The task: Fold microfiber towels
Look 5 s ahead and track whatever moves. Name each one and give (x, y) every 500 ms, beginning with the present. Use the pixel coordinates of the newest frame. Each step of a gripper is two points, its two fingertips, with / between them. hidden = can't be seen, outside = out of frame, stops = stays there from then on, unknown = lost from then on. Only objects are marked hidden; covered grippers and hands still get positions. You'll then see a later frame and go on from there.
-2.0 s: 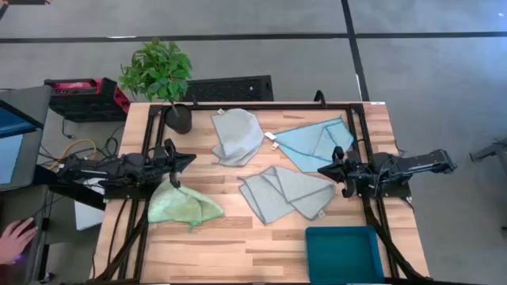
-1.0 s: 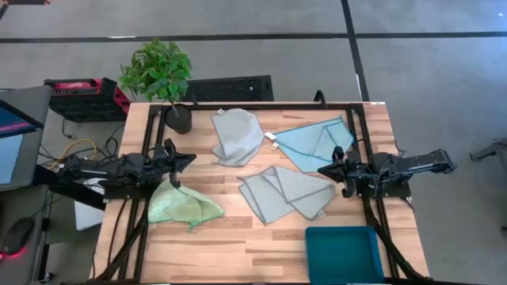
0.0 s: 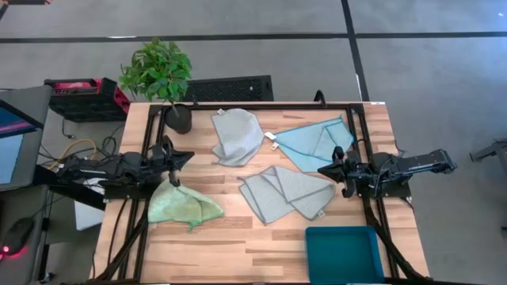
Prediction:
robot's left gripper: (195, 152)/(195, 152) (193, 141)/(193, 141) (197, 146)/(197, 146) (205, 166)/(208, 168) (213, 163)/(218, 166) (217, 162)/(221, 166) (218, 160)/(222, 164) (220, 164)/(220, 165) (226, 161)/(226, 161) (243, 144)/(243, 144) (245, 134)/(245, 134)
robot's right gripper: (318, 171)/(318, 170) (318, 171)/(318, 170) (318, 171)/(318, 170) (318, 171)/(318, 170) (318, 171)/(318, 169) (318, 171)/(318, 169) (318, 171)/(318, 169) (318, 171)/(318, 169) (318, 171)/(318, 170) (319, 162)/(319, 161) (309, 152)/(309, 152)

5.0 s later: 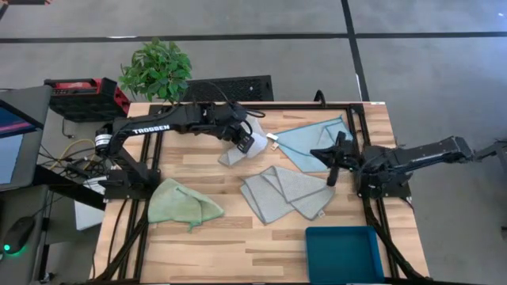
light gray microfiber towel: (242, 139) (242, 140) (242, 141) (241, 141) (241, 141) (241, 141) (241, 142) (242, 145) (244, 152) (245, 151) (246, 149)
robot's left gripper: (245, 134)/(245, 134) (248, 132)/(248, 132) (245, 135)/(245, 135) (246, 137)/(246, 137) (246, 137)/(246, 137) (247, 138)/(247, 138) (248, 141)/(248, 141) (250, 134)/(250, 134) (245, 130)/(245, 130) (245, 129)/(245, 129) (244, 111)/(244, 111)
robot's right gripper: (309, 152)/(309, 152) (277, 151)/(279, 146) (251, 150)/(256, 140) (249, 140)/(255, 133) (250, 138)/(256, 132) (249, 139)/(254, 132) (249, 136)/(253, 131) (250, 135)/(254, 132) (250, 146)/(254, 141) (250, 170)/(252, 164) (251, 178)/(254, 172)

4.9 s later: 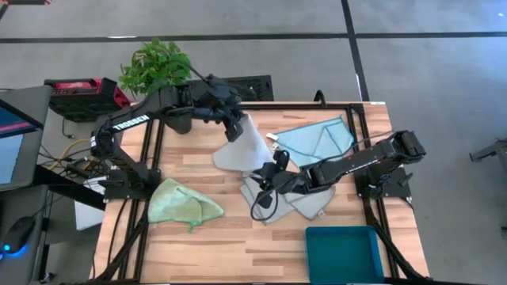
robot's left gripper: (244, 114)/(244, 114) (241, 113)/(241, 113) (233, 131)/(233, 131) (235, 124)/(235, 124) (231, 134)/(231, 134) (240, 126)/(240, 126) (243, 123)/(243, 123) (242, 121)/(242, 121) (241, 121)/(241, 121) (219, 133)/(219, 133) (214, 157)/(214, 157)
robot's right gripper: (251, 178)/(253, 172) (259, 149)/(262, 145) (262, 123)/(265, 119) (255, 149)/(258, 143) (253, 161)/(256, 155) (246, 171)/(248, 165) (225, 170)/(226, 164) (212, 167)/(212, 161) (233, 165)/(233, 159) (258, 164)/(258, 159) (271, 148)/(270, 143)

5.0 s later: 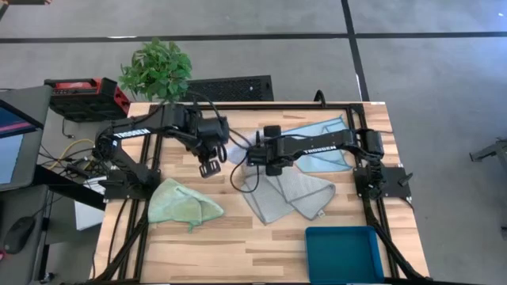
robot's right gripper: (271, 148)/(270, 143) (271, 150)/(272, 145) (259, 181)/(260, 175) (254, 187)/(256, 182) (257, 175)/(259, 171) (255, 179)/(258, 174) (254, 179)/(257, 175) (252, 174)/(256, 171) (254, 171)/(257, 168) (253, 164)/(256, 161) (258, 169)/(258, 169)

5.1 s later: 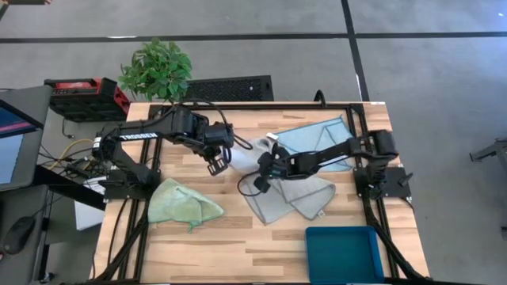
light gray microfiber towel: (253, 155) (256, 152) (260, 148) (266, 134) (276, 105) (273, 127) (267, 161) (265, 169) stops
robot's left gripper: (216, 152)/(216, 152) (211, 137)/(211, 137) (211, 124)/(211, 124) (214, 109)/(214, 109) (222, 83)/(222, 83) (218, 127)/(218, 127) (212, 171)/(212, 171) (209, 182)/(209, 182) stops
robot's right gripper: (261, 167)/(261, 167) (276, 157)/(276, 157) (297, 140)/(297, 140) (308, 112)/(308, 112) (323, 82)/(323, 82) (319, 126)/(319, 126) (319, 167)/(319, 167) (318, 177)/(318, 177) (309, 191)/(309, 185) (305, 203)/(302, 196) (303, 204)/(300, 198)

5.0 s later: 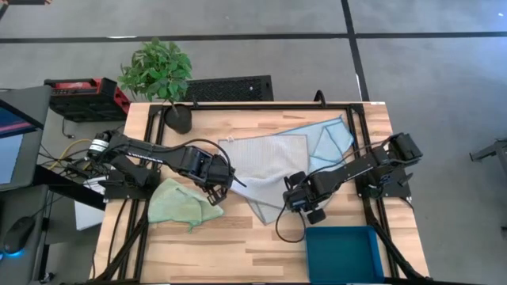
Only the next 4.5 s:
light gray microfiber towel: (265, 169) (265, 169) (265, 169) (265, 169) (265, 169) (265, 168) (265, 164) (263, 159) (262, 156) (262, 155)
robot's left gripper: (212, 183)/(212, 183) (212, 183)/(212, 183) (212, 183)/(212, 183) (212, 183)/(212, 183) (212, 183)/(212, 183) (212, 182)/(212, 182) (210, 175)/(210, 175) (209, 163)/(209, 163) (214, 150)/(214, 150) (216, 141)/(217, 142)
robot's right gripper: (303, 204)/(300, 198) (296, 205)/(294, 198) (297, 200)/(297, 200) (296, 204)/(295, 198) (294, 207)/(291, 197) (294, 202)/(294, 201) (297, 193)/(297, 193) (299, 158)/(299, 158) (301, 142)/(301, 142) (300, 143)/(301, 139)

